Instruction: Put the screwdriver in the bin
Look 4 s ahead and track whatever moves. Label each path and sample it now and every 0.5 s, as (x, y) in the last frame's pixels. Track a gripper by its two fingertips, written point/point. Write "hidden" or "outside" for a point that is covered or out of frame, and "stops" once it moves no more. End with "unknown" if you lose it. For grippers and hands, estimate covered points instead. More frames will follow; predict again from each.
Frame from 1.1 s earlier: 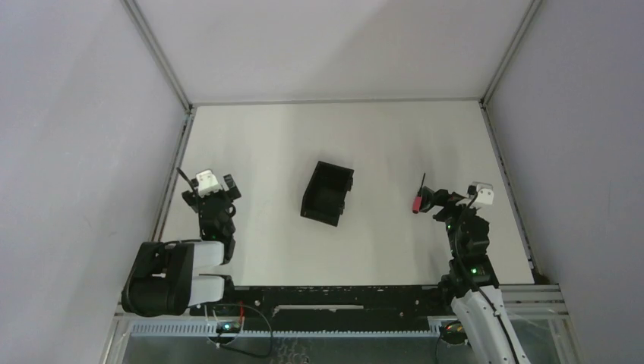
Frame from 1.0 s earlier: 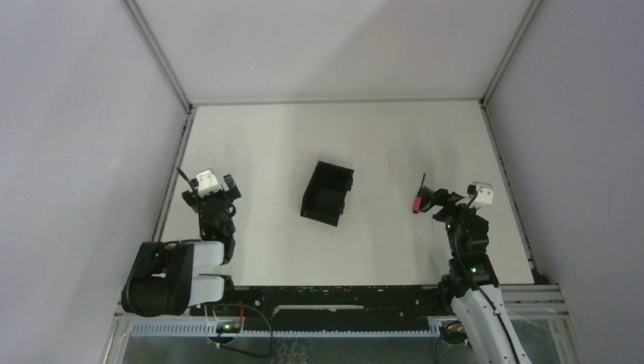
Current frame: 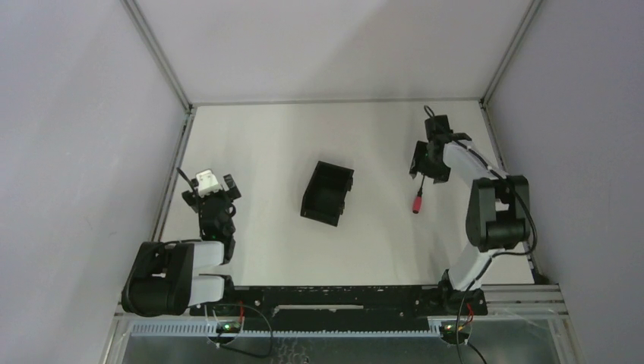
red-handled screwdriver: (419, 195) (420, 193) (416, 176) (353, 167) (325, 175) (328, 197) stops
right gripper: (413, 177)/(435, 183) (418, 189)/(422, 190) (414, 171)/(418, 172) (350, 160)/(354, 160) (322, 170)/(326, 170) (320, 184)/(342, 186) (316, 164)/(347, 162) (365, 176)/(396, 178) (397, 198)/(426, 204)

